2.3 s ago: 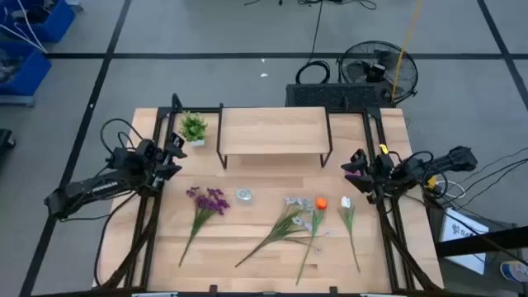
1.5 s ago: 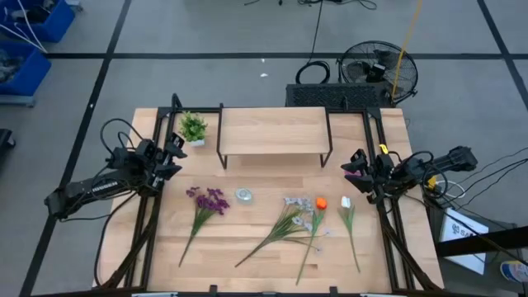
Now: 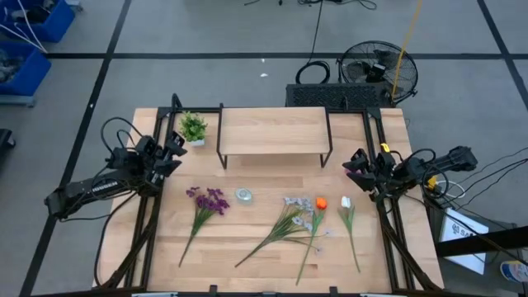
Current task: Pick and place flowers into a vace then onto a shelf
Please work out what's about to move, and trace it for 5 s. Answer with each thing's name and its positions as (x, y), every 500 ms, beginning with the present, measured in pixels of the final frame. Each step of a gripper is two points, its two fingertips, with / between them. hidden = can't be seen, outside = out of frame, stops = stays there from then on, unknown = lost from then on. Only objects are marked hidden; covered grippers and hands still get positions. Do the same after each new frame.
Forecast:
robot's left gripper: (188, 152)/(182, 162) (187, 137)/(182, 145) (150, 118)/(143, 132) (190, 106)/(183, 120) (247, 156)/(240, 169) (234, 194)/(234, 206) (225, 215)/(227, 226) (199, 199)/(205, 208) (186, 198)/(192, 206) (220, 200)/(225, 207) (238, 189)/(242, 198)
robot's right gripper: (345, 175)/(341, 167) (351, 160)/(347, 154) (385, 146)/(379, 135) (315, 174)/(313, 161) (308, 181)/(306, 169) (306, 184)/(305, 172) (301, 188)/(299, 176) (300, 188)/(299, 176) (302, 187)/(300, 175) (302, 187)/(300, 175) (301, 182)/(300, 170)

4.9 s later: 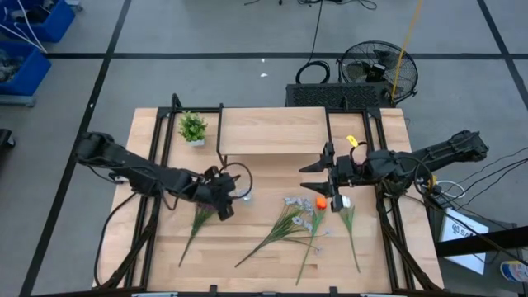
clear glass vase: (243, 196) (243, 196) (243, 196) (257, 187) (250, 153) (246, 131) stops
robot's left gripper: (234, 188)/(238, 197) (244, 187)/(247, 196) (244, 189)/(247, 197) (257, 176)/(260, 184) (250, 133)/(254, 141) (243, 118)/(249, 124) (247, 122)/(254, 127) (246, 120)/(254, 127) (247, 105)/(256, 112) (250, 91)/(259, 99) (253, 93)/(261, 102)
robot's right gripper: (301, 183)/(300, 171) (301, 182)/(300, 170) (301, 182)/(299, 170) (301, 182)/(299, 170) (301, 182)/(299, 170) (301, 182)/(299, 170) (300, 182)/(299, 170) (300, 182)/(299, 170) (303, 180)/(302, 168) (336, 174)/(337, 163) (359, 184)/(361, 173)

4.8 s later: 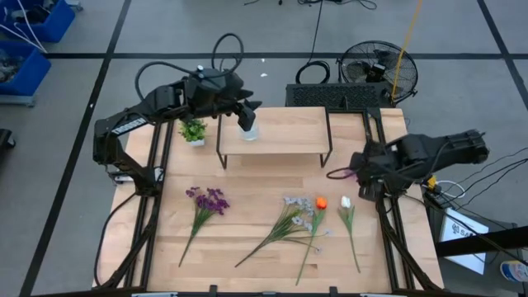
pink glass vase: (355, 171) hidden (355, 171) (355, 171) (355, 171) (355, 174) (353, 186) (340, 193) (292, 153) (293, 136) (303, 133)
robot's left gripper: (253, 93)/(261, 101) (253, 92)/(261, 101) (253, 92)/(262, 101) (254, 93)/(262, 102) (254, 93)/(262, 102) (254, 93)/(262, 102) (254, 93)/(262, 102) (254, 93)/(262, 102) (256, 90)/(264, 99) (246, 79)/(254, 89) (243, 82)/(251, 92)
robot's right gripper: (358, 181)/(360, 172) (361, 180)/(366, 168) (357, 169)/(361, 157) (358, 170)/(363, 159) (358, 172)/(362, 162) (360, 172)/(364, 165) (359, 189)/(362, 184) (345, 193)/(347, 187) (302, 157)/(303, 148) (299, 140)/(302, 132) (308, 134)/(311, 127)

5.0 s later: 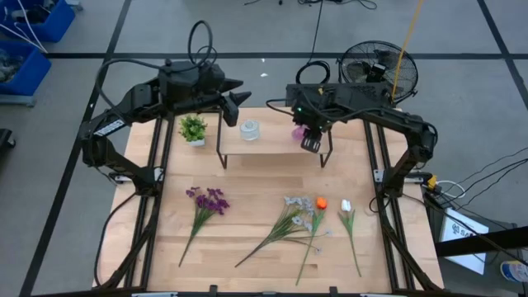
purple flower bunch: (203, 216) (203, 216) (203, 216) (203, 216) (203, 216) (203, 216) (203, 216) (202, 216) (218, 214) (243, 168) (240, 91)
robot's left gripper: (243, 82)/(251, 92) (242, 82)/(250, 93) (242, 83)/(250, 93) (242, 90)/(249, 100) (232, 147)/(236, 158) (199, 201)/(209, 207) (198, 214)/(208, 218) (197, 209)/(202, 211) (219, 219)/(219, 219) (241, 169)/(241, 169) (245, 92)/(245, 92)
robot's right gripper: (308, 134)/(311, 127) (314, 134)/(316, 125) (310, 133)/(312, 122) (311, 127)/(314, 116) (316, 153)/(318, 142) (302, 179)/(303, 169) (294, 197)/(292, 190) stops

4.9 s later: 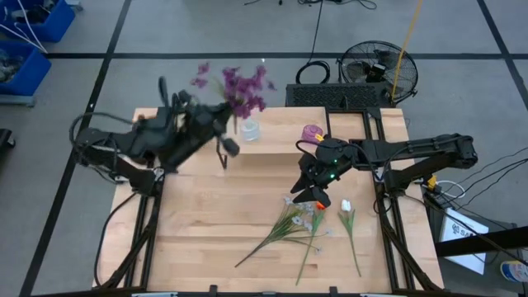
purple flower bunch: (237, 93) (255, 83) (257, 90) (260, 96) (268, 101) stops
robot's left gripper: (238, 99)/(238, 99) (256, 86)/(256, 86) (257, 88)/(257, 88) (256, 99)/(256, 99) (253, 98)/(259, 103) (245, 105)/(251, 112) (261, 198)/(264, 206) (278, 227)/(280, 234) (278, 219)/(281, 226) (277, 219)/(278, 220) (280, 212)/(280, 212)
robot's right gripper: (293, 201)/(291, 193) (293, 201)/(291, 193) (293, 201)/(291, 193) (293, 201)/(291, 193) (293, 201)/(291, 193) (293, 201)/(291, 193) (293, 201)/(291, 193) (294, 202)/(293, 193) (321, 212)/(324, 203) (337, 216)/(342, 208) (332, 217)/(337, 210)

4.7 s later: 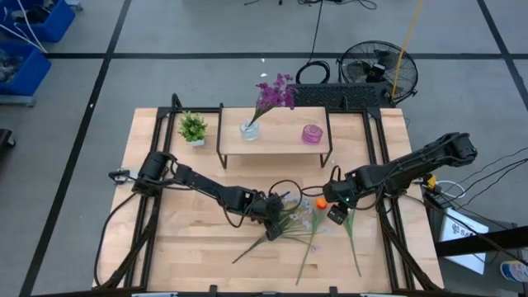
pale blue flower bunch: (284, 224) (284, 224) (285, 224) (285, 223) (281, 204) (268, 164) (229, 92) (194, 55) (193, 52) (201, 56) (215, 60)
robot's left gripper: (279, 220)/(279, 220) (276, 202)/(276, 202) (278, 214)/(281, 220) (276, 215)/(280, 224) (281, 219)/(281, 220) (253, 162)/(253, 162) (228, 107)/(229, 107) (173, 66)/(173, 66) (191, 73)/(191, 73) (206, 72)/(207, 73) (218, 76)/(218, 76)
robot's right gripper: (336, 216)/(342, 209) (329, 217)/(334, 210) (326, 218)/(330, 211) (324, 218)/(329, 211) (324, 218)/(329, 211) (324, 218)/(329, 211) (321, 219)/(325, 212) (315, 219)/(319, 213) stops

